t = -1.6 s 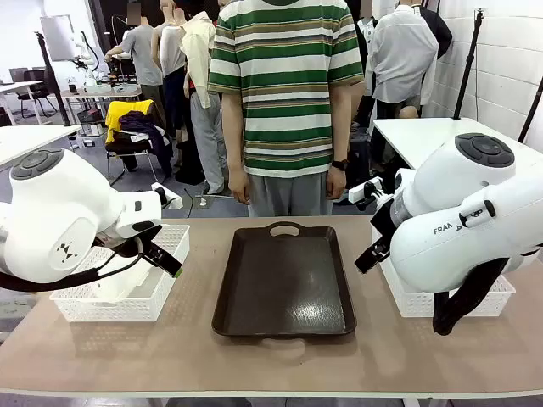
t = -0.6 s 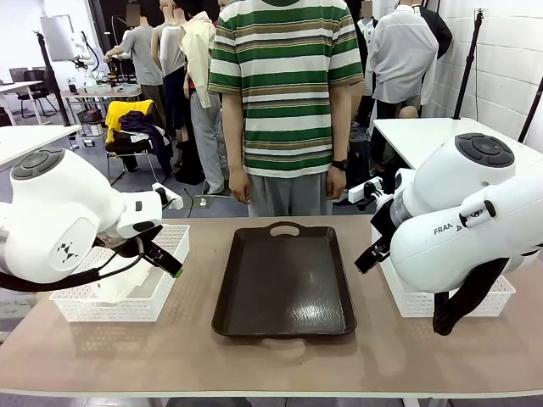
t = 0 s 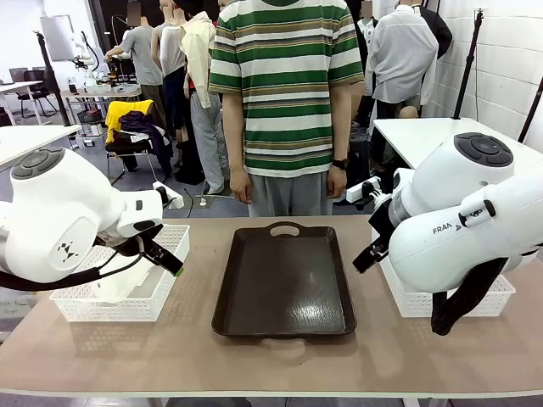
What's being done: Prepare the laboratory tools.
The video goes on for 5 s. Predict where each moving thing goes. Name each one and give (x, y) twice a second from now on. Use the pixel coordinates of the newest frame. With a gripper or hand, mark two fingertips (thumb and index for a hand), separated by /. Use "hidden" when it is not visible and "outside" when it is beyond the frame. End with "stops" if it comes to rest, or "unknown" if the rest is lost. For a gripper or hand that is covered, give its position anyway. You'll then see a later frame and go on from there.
hand on the left: (249, 198)/(249, 204) (250, 198)/(250, 205) (251, 198)/(251, 205) (250, 198)/(250, 205) (250, 198)/(250, 205) (248, 198)/(248, 205) (248, 198)/(248, 205) (248, 198)/(247, 205) (245, 199)/(244, 206) (238, 198)/(238, 205) (221, 198)/(221, 205)
hand on the right: (328, 192)/(328, 199) (329, 192)/(328, 199) (329, 192)/(328, 199) (329, 192)/(328, 199) (328, 192)/(328, 199) (327, 192)/(327, 198) (327, 192)/(327, 198) (326, 191)/(326, 198) (343, 152)/(350, 155) (363, 156)/(382, 162) (362, 175)/(387, 183)
robot's left gripper: (180, 271)/(153, 255) (165, 235)/(136, 224) (130, 206)/(113, 204) (93, 231)/(84, 234) (81, 238)/(73, 245) stops
robot's right gripper: (387, 248)/(359, 268) (382, 235)/(355, 254) (429, 198)/(401, 208) (490, 197)/(463, 194) (505, 215)/(481, 207) (488, 234)/(464, 227) (492, 235)/(467, 229) stops

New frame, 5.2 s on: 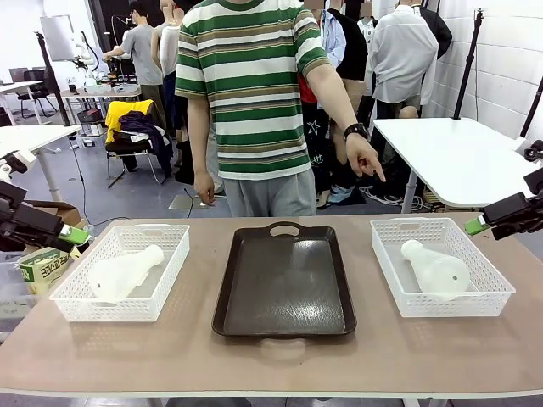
hand on the left: (212, 198)/(211, 206) (217, 202)/(218, 209) (238, 198)/(238, 204) (244, 198)/(244, 204) (247, 198)/(247, 204) stops
hand on the right: (359, 174)/(384, 181) (358, 173)/(384, 180) (365, 175)/(389, 181) (374, 176)/(399, 184) (356, 181)/(369, 189) (338, 186)/(339, 193) (332, 189)/(331, 196) stops
robot's right gripper: (493, 236)/(468, 230) (493, 236)/(468, 230) (490, 212)/(461, 214) (460, 206)/(430, 222) (448, 230)/(420, 245) (436, 244)/(408, 255) (431, 246)/(404, 255) (430, 251)/(403, 259) (423, 258)/(409, 262) stops

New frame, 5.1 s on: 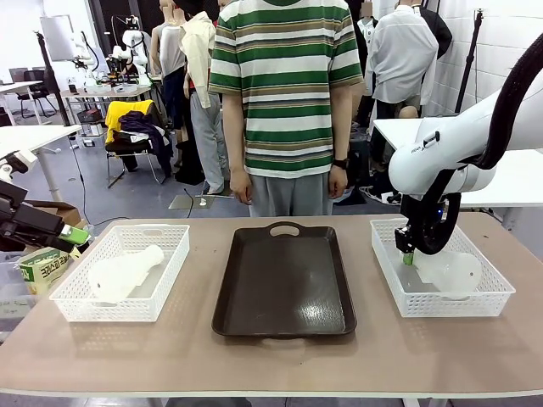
translucent white conical flask: (446, 270) (446, 270) (446, 270) (446, 270) (446, 270) (446, 270) (446, 270) (450, 262) (453, 222) (409, 202) (352, 217)
hand on the left: (250, 198)/(250, 204) (250, 198)/(250, 204) (254, 185)/(253, 194) (255, 176)/(252, 189) (251, 176)/(246, 194) (245, 181)/(242, 200) (246, 181)/(243, 201) (253, 180)/(248, 200) (259, 178)/(254, 197) (255, 177)/(249, 196) (258, 157)/(250, 169)
hand on the right: (331, 191)/(330, 198) (330, 191)/(329, 198) (329, 190)/(329, 197) (327, 189)/(327, 195) (322, 188)/(323, 195) (313, 189)/(315, 196) (317, 190)/(319, 197) (329, 188)/(329, 196) (336, 189)/(336, 196) stops
robot's right gripper: (424, 258)/(409, 262) (424, 258)/(409, 262) (424, 258)/(409, 262) (424, 258)/(409, 262) (424, 258)/(409, 262) (424, 258)/(409, 262) (424, 258)/(409, 262) (425, 256)/(410, 261) (436, 202)/(420, 208) (388, 180)/(373, 186) (318, 198)/(306, 207)

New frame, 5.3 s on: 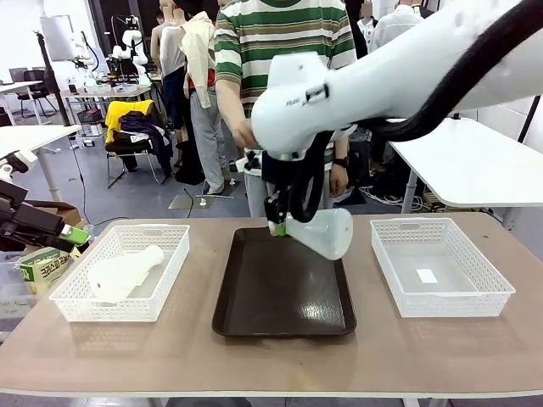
translucent white conical flask: (316, 231) (304, 250) stops
hand on the left: (260, 142)/(252, 149) (271, 110)/(259, 75) (269, 112)/(257, 80) (267, 113)/(256, 84) (269, 116)/(258, 91) (270, 119)/(259, 98) (232, 132)/(234, 143) (257, 106)/(256, 130) (257, 109)/(256, 127) (222, 136)/(227, 150) (267, 95)/(251, 92)
hand on the right: (332, 190)/(331, 197) (333, 189)/(332, 196) (326, 188)/(327, 196) (316, 187)/(318, 194) (323, 189)/(324, 196) (331, 191)/(330, 198) (338, 193)/(337, 200) (339, 193)/(338, 200) (338, 193)/(337, 200) (334, 193)/(334, 200) (317, 192)/(319, 198)
robot's right gripper: (295, 220)/(283, 230) (283, 243)/(272, 251) stops

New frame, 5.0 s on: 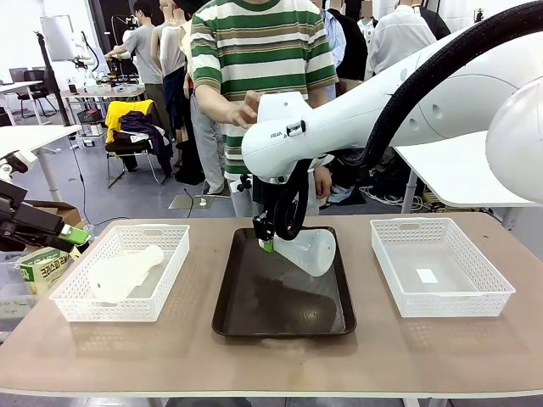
translucent white conical flask: (302, 248) (302, 248) (301, 245) (294, 205) (289, 187) (287, 200) (284, 212) (283, 226) (279, 227) (281, 231) (283, 235)
hand on the left: (267, 95)/(251, 92) (260, 94)/(238, 93) (260, 102)/(238, 98) (259, 107)/(243, 102) (257, 128)/(246, 125) (254, 161)/(247, 162) (251, 193)/(247, 198) stops
hand on the right: (317, 192)/(319, 198) (313, 187)/(316, 195) (321, 191)/(322, 199) (331, 194)/(331, 201) (335, 193)/(335, 199) (335, 189)/(334, 196) (334, 185)/(333, 192) (334, 188)/(333, 195) stops
robot's right gripper: (282, 241)/(270, 249) (282, 241)/(270, 249) (282, 241)/(270, 249) (270, 195)/(259, 203) (252, 150)/(244, 156) (255, 142)/(252, 150) (274, 181)/(273, 190) (275, 196)/(273, 203) (272, 199)/(270, 206) (273, 204)/(271, 210) (277, 202)/(274, 214)

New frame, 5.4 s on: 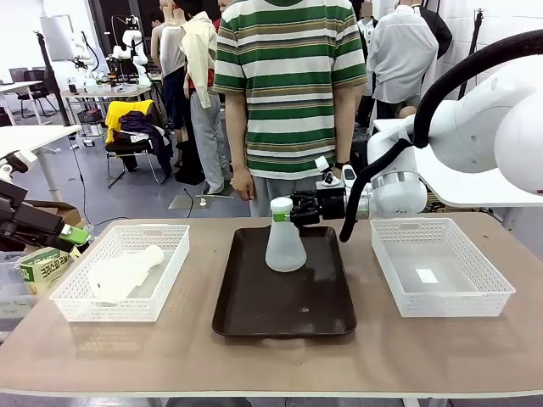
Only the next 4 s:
robot's right gripper: (277, 203)/(275, 216) (279, 207)/(277, 219) (278, 214)/(278, 226) (280, 216)/(280, 228) (279, 216)/(280, 228) (279, 216)/(280, 227) (304, 204)/(304, 215) (365, 180)/(363, 192) (400, 171)/(396, 183)

